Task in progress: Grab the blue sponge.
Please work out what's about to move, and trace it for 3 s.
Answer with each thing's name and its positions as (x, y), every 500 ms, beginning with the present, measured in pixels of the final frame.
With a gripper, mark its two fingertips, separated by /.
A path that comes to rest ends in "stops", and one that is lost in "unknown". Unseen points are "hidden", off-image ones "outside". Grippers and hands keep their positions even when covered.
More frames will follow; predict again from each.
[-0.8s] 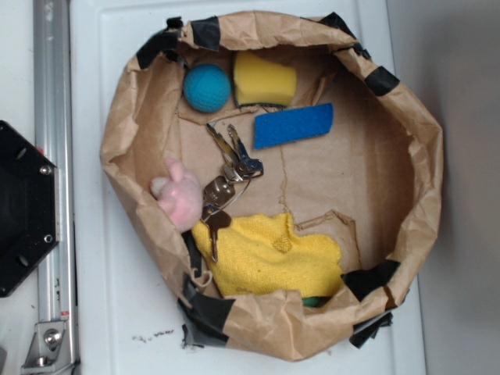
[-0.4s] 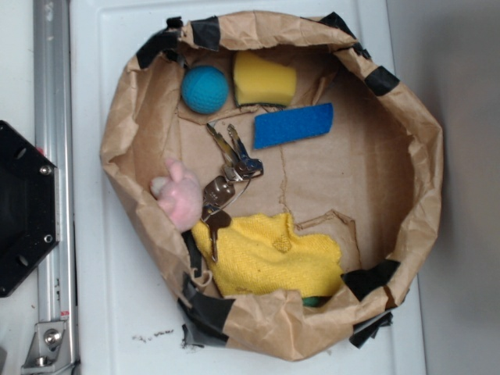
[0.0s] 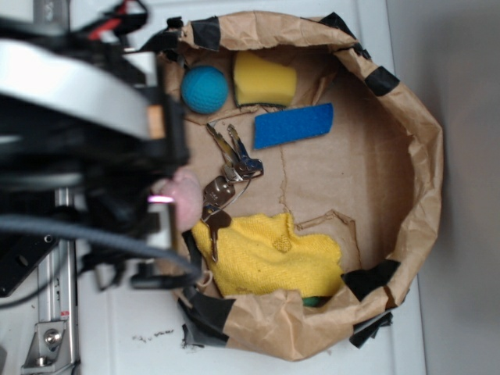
blue sponge: (293, 126) (294, 125) (295, 123) (296, 122) (291, 129) (285, 136) (285, 137)
black robot gripper: (162, 91)/(172, 216) (202, 93)/(209, 194) (241, 95)/(247, 172) (280, 97)/(284, 150) (291, 106)/(294, 157) (297, 114)/(298, 165) (301, 111)/(302, 156)

